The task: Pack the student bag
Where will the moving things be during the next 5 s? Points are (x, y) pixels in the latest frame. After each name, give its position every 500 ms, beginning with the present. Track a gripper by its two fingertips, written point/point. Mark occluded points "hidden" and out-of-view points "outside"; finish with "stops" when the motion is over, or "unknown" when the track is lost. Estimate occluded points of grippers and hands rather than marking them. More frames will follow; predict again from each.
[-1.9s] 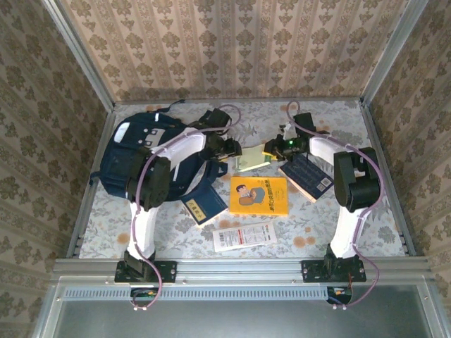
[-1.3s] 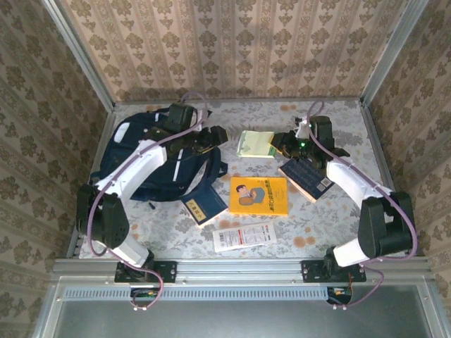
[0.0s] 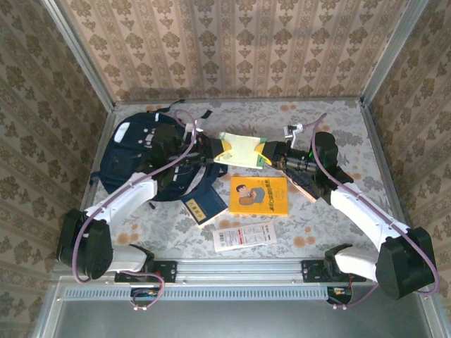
navy blue backpack: (159, 156) (159, 156) (159, 156) (159, 156) (159, 156) (159, 156) (159, 156) (161, 156) (167, 158) (173, 160) (178, 161)
pale green notebook: (240, 151) (240, 151) (245, 154) (249, 158) (252, 162) (253, 164) (254, 165) (253, 166) (246, 167) (235, 164) (221, 158)
robot's left gripper: (229, 149)/(230, 147) (229, 147)/(229, 146) (230, 148)/(231, 147) (211, 150)/(217, 145) (176, 148)/(186, 142) (179, 151)/(189, 146) (189, 151)/(193, 149) (191, 154)/(191, 154) (182, 137)/(182, 137) (180, 133)/(180, 133) (179, 130)/(179, 130)
robot's right gripper: (255, 149)/(256, 151) (254, 151)/(255, 155) (247, 152)/(248, 154) (253, 157)/(254, 158) (257, 165)/(259, 166) (257, 165)/(260, 166) (258, 167)/(261, 168) (258, 168)/(260, 169) (252, 170)/(254, 172) (237, 166)/(240, 168) (223, 164)/(226, 166)

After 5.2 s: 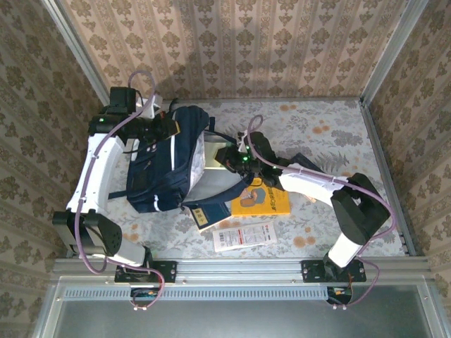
navy blue backpack: (180, 162) (182, 162) (184, 162) (187, 161) (187, 162) (182, 161) (172, 155) (170, 156) stops
white pencil case with barcode label: (245, 237) (245, 237) (245, 237) (245, 237) (245, 237) (245, 237) (245, 237) (245, 237) (245, 237) (245, 237) (249, 226)
yellow book with cartoon cover: (260, 196) (260, 196) (260, 196) (260, 196) (260, 196) (260, 196) (260, 196) (260, 196) (260, 196) (260, 196) (255, 186)
robot's left gripper: (179, 130)/(179, 130) (180, 129)/(180, 129) (181, 127)/(181, 127) (182, 127)/(182, 126) (179, 127)/(179, 127) (173, 126)/(173, 125) (176, 120)/(176, 120) (178, 126)/(183, 122) (218, 192)/(224, 193) (228, 217)/(234, 220) (227, 216)/(233, 218)
robot's right gripper: (214, 157)/(217, 159) (196, 154)/(199, 156) (173, 156)/(176, 158) (161, 153)/(174, 161) (175, 156)/(191, 163) (194, 145)/(207, 152) (226, 146)/(243, 150) (250, 180)/(263, 180) (261, 207)/(261, 207) (264, 231)/(264, 230) (263, 227)/(264, 227)

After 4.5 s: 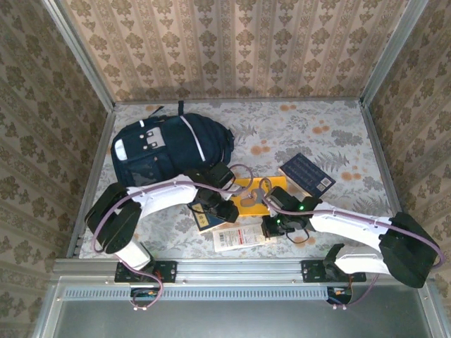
white pencil case with barcode label: (245, 237) (249, 226) (254, 215) (257, 208) (257, 208) (257, 208) (256, 207) (258, 203) (261, 193) (259, 189) (254, 189)
yellow book with cartoon cover: (260, 196) (255, 186) (249, 177) (246, 171) stops
robot's left gripper: (228, 218)/(234, 220) (227, 216)/(233, 218) (226, 215)/(232, 217) (233, 206)/(240, 208) (242, 202)/(249, 203) (240, 207)/(246, 208) (243, 209)/(247, 210) (239, 206)/(245, 207) (240, 195)/(249, 192) (250, 190)/(256, 187) (249, 183)/(252, 180)
robot's right gripper: (264, 231)/(265, 231) (263, 227)/(264, 227) (267, 194)/(268, 194) (270, 186)/(279, 191) (270, 201)/(278, 209) (261, 200)/(269, 208) (259, 198)/(266, 205) (259, 200)/(260, 200) (264, 186)/(264, 186) (261, 183)/(262, 183) (254, 186)/(254, 186)

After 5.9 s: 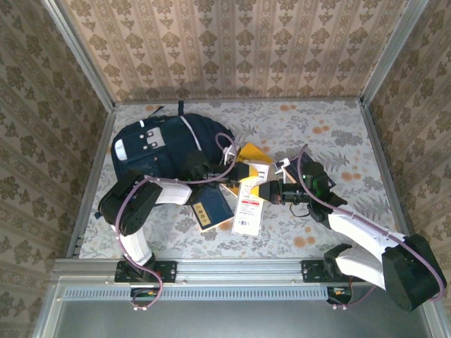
white pencil case with barcode label: (251, 199) (243, 186) (229, 161) (227, 157) (226, 155) (230, 156) (249, 161) (262, 165) (265, 168) (267, 171) (260, 165)
robot's left gripper: (257, 177)/(257, 174) (251, 169)/(251, 168) (224, 142)/(224, 142) (219, 138)/(219, 138) (218, 139)/(218, 138) (218, 141)/(219, 138) (191, 140)/(195, 132) (189, 138)/(196, 132) (195, 139)/(201, 135) (197, 138)/(198, 138) (182, 128)/(182, 128)
robot's right gripper: (251, 192)/(252, 192) (253, 185)/(258, 188) (251, 182)/(256, 189) (243, 163)/(245, 168) (239, 163)/(240, 168) (240, 166)/(241, 167) (259, 168)/(259, 169) (271, 175)/(272, 176) (274, 177)/(275, 178) (274, 178)/(275, 179) (272, 173)/(274, 174)

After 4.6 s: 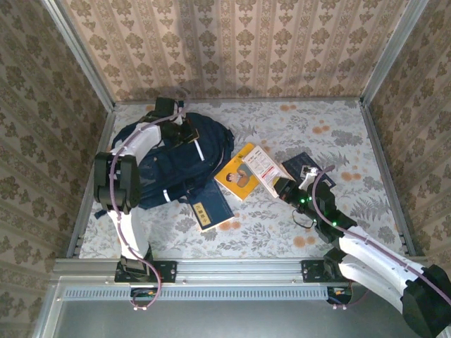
navy blue backpack: (169, 158) (171, 155) (172, 168) (173, 167) (179, 160) (184, 153) (178, 150) (164, 153) (159, 156) (158, 158) (156, 161)
white pencil case with barcode label: (268, 172) (259, 163) (237, 172) (204, 172) hidden hidden hidden hidden hidden hidden hidden
yellow book with cartoon cover: (246, 171) (247, 175) (257, 180) stops
robot's left gripper: (197, 137)/(197, 137) (178, 130)/(178, 130) (176, 141)/(176, 141) (179, 135)/(179, 135) (183, 120)/(183, 120) (174, 115)/(174, 115) (163, 116)/(163, 116) (155, 120)/(156, 120) (165, 133)/(173, 129) (224, 163)/(233, 163) (232, 177)/(240, 177)
robot's right gripper: (274, 179)/(275, 180) (268, 171)/(269, 172) (241, 173)/(242, 173) (211, 169)/(212, 170) (185, 165)/(187, 166) (167, 160)/(179, 163) (182, 146)/(198, 150) (213, 139)/(229, 143) (239, 174)/(256, 175) (268, 174)/(284, 182) (272, 180)/(283, 187)

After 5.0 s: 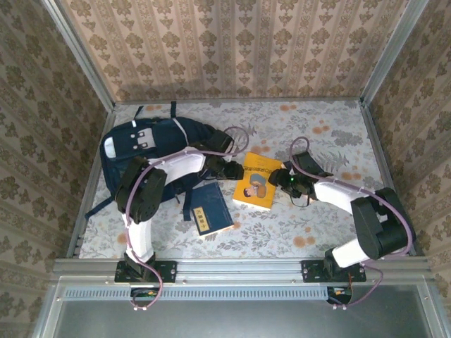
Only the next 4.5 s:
yellow book with cartoon cover: (257, 180) (257, 180) (254, 178) (251, 177) (252, 176) (254, 174) (254, 169) (254, 163) (251, 161) (250, 161)
robot's left gripper: (232, 177)/(240, 177) (236, 178)/(241, 178) (236, 176)/(237, 176) (234, 174)/(234, 174) (237, 176)/(237, 176) (238, 180)/(238, 180) (236, 180)/(238, 180) (224, 166)/(233, 163) (230, 161)/(235, 157) (236, 158)/(237, 157)
robot's right gripper: (272, 180)/(283, 187) (271, 181)/(278, 186) (266, 176)/(272, 182) (263, 176)/(268, 182) (255, 171)/(259, 177) (251, 175)/(256, 182) (254, 180)/(256, 182) (254, 167)/(255, 169) stops

